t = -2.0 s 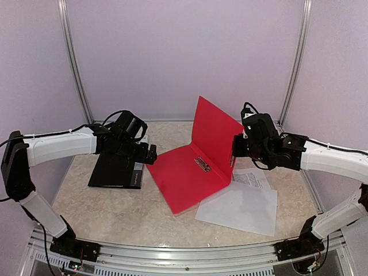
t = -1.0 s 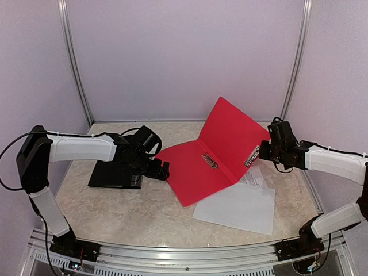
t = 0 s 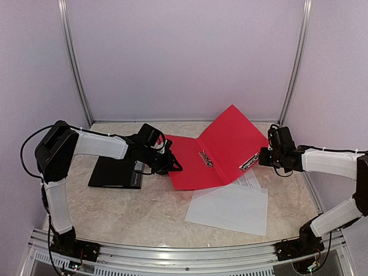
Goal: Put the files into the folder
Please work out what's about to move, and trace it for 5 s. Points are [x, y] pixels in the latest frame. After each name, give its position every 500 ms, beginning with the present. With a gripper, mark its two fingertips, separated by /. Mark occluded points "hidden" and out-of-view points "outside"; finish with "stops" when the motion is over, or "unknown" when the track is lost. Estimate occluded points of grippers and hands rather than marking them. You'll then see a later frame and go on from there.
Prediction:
red folder: [213, 154] [202, 151] [179, 154] [168, 164] [169, 169] [169, 171] [165, 172] [165, 176] [166, 172] [175, 171] [174, 170]
blank white sheet: [229, 207] [213, 208] [205, 208] [195, 213] [200, 214] stops
small printed sheet: [242, 184] [225, 185] [217, 184] hidden hidden hidden hidden hidden hidden hidden hidden
robot's left gripper: [178, 171]/[182, 169] [169, 149]/[169, 149] [148, 153]/[148, 153] [135, 165]/[136, 165] [129, 170]/[137, 168] [120, 171]/[133, 169] [114, 181]/[128, 181] [112, 189]/[129, 191] [106, 173]/[129, 176] [140, 154]/[161, 163] [132, 151]/[153, 164]
robot's right gripper: [260, 155]/[268, 157] [254, 144]/[267, 145] [234, 158]/[245, 156] [215, 182]/[222, 178] [205, 188]/[210, 184] [210, 191]/[214, 188] [213, 189]/[214, 189] stops

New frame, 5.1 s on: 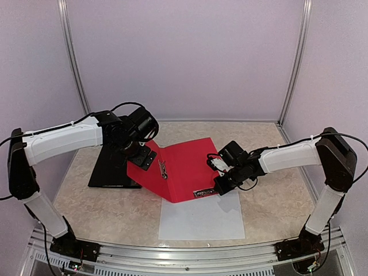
red folder: [174, 170] [172, 169] [170, 168] [169, 167] [169, 167] [169, 167] [168, 168] [167, 168] [167, 168] [167, 169] [167, 173]
robot's left gripper: [128, 150]/[149, 162] [141, 131]/[162, 147] [177, 161]/[187, 178] [193, 181]/[196, 196] [198, 184]/[199, 197] [199, 189]/[199, 200] [200, 191]/[201, 198] stops

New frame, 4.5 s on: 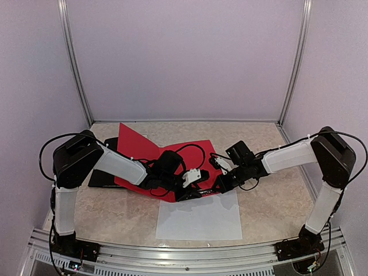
red folder: [167, 168] [167, 172] [167, 176] [169, 175] [171, 174] [170, 174] [171, 174] [171, 174] [169, 175] stops
blank white sheet: [198, 213] [203, 213] [206, 213] stops
robot's left gripper: [199, 191]/[200, 197] [199, 190]/[200, 197] [197, 187]/[201, 201] [202, 181]/[207, 196] [215, 180]/[218, 191] [216, 187]/[217, 191] [212, 188]/[213, 191] [203, 191]/[204, 193] [196, 194]/[197, 197] [191, 198]/[192, 201] [185, 191]/[191, 204]
robot's right gripper: [213, 188]/[214, 188] [213, 186]/[214, 186] [211, 181]/[214, 180] [215, 173]/[222, 170] [231, 175]/[238, 174] [234, 177]/[239, 176] [233, 181]/[237, 181] [231, 183]/[235, 182] [230, 183]/[234, 182] [225, 183]/[229, 182] [219, 181]/[225, 179]

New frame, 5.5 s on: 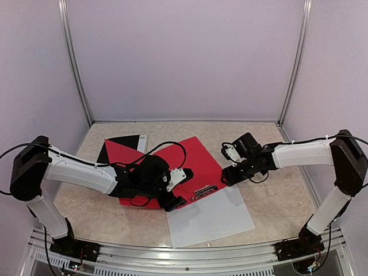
blank white sheet: [206, 213] [206, 213] [206, 213] [204, 214] [204, 214] [204, 214] [203, 215] [201, 216] [202, 216] [210, 210] [235, 202]
robot's left gripper: [176, 186]/[186, 202] [171, 185]/[181, 202] [170, 187]/[179, 204] [168, 186]/[177, 203] [161, 184]/[171, 200] [153, 178]/[165, 191] [154, 174]/[166, 184] [156, 172]/[169, 181] [155, 172]/[169, 181] [156, 168]/[170, 179] [163, 156]/[177, 167]
robot's right gripper: [221, 181]/[233, 176] [229, 193]/[240, 188] [232, 191]/[236, 188] [239, 190]/[240, 190] [237, 187]/[245, 183] [229, 190]/[240, 186] [227, 190]/[236, 187] [233, 194]/[236, 192] [238, 194]/[238, 194] [241, 177]/[242, 177] [256, 166]/[256, 166]

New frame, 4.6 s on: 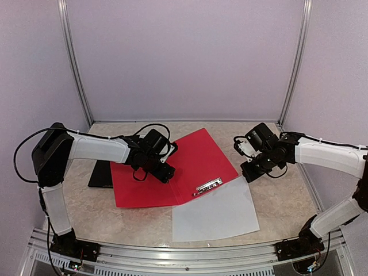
blank white sheet: [214, 209] [243, 200] [252, 184] [247, 177] [244, 175] [239, 164] [214, 137] [203, 145] [193, 152] [194, 155] [195, 158]
robot's left gripper: [158, 166]/[172, 176] [164, 156]/[178, 167] [194, 143]/[203, 157] [222, 147]/[226, 162] [234, 157]/[234, 162] [231, 160]/[231, 160] [201, 129]/[201, 129] [182, 139]/[182, 139] [180, 145]/[180, 145] [179, 148]/[180, 148] [179, 152]/[179, 152]
robot's right gripper: [244, 174]/[244, 174] [260, 161]/[260, 161] [264, 139]/[264, 138] [253, 131]/[253, 131] [252, 130]/[252, 130] [250, 129]/[257, 123] [245, 126]/[259, 117] [242, 134]/[255, 125] [240, 141]/[253, 132] [237, 154]/[249, 145] [235, 156]/[247, 148]

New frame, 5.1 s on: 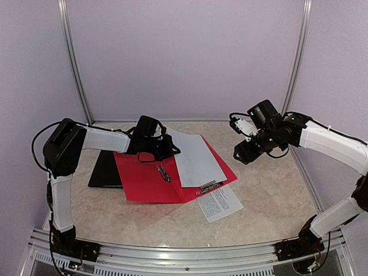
blank white sheet: [195, 158] [196, 161] [197, 162] [198, 163] [198, 163] stops
robot's left gripper: [179, 151]/[179, 151] [179, 156]/[179, 156] [179, 161]/[179, 161] [179, 158]/[179, 158] [178, 161]/[180, 160] [175, 163]/[181, 160] [171, 162]/[179, 159] [162, 161]/[175, 158] [161, 161]/[178, 161] [172, 168]/[184, 174] [190, 186]/[194, 196]
robot's right gripper: [235, 156]/[247, 148] [235, 160]/[247, 152] [235, 160]/[246, 152] [234, 161]/[246, 153] [235, 161]/[246, 153] [234, 162]/[246, 153] [234, 162]/[245, 154] [232, 162]/[243, 154] [221, 171]/[231, 164] [211, 179]/[218, 174] [211, 180]/[218, 175]

